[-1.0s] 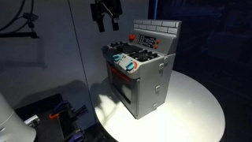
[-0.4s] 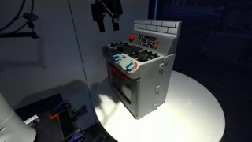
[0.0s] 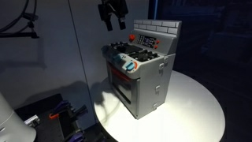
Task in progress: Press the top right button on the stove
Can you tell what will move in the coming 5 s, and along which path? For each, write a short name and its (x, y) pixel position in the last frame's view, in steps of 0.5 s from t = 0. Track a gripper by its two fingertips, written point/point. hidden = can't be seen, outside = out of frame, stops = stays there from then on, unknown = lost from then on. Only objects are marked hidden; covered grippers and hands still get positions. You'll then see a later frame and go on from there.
black robot gripper: (110, 30)/(123, 29) (121, 32)/(132, 32) (132, 33)/(141, 35) (140, 36)/(149, 39) (143, 37)/(153, 40) (144, 38)/(154, 42) (146, 42)/(155, 46) (150, 43)/(158, 47) (154, 44)/(161, 47) (155, 45)/(162, 48) (156, 44)/(163, 48)

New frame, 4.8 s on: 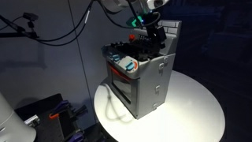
black robot gripper: (156, 45)/(163, 48) (156, 44)/(163, 47) (156, 44)/(164, 47) (157, 44)/(164, 47) (157, 43)/(165, 47) (156, 43)/(163, 47) (152, 44)/(159, 47) (142, 43)/(151, 47) (131, 42)/(141, 45) (122, 38)/(132, 41) (114, 34)/(123, 37)

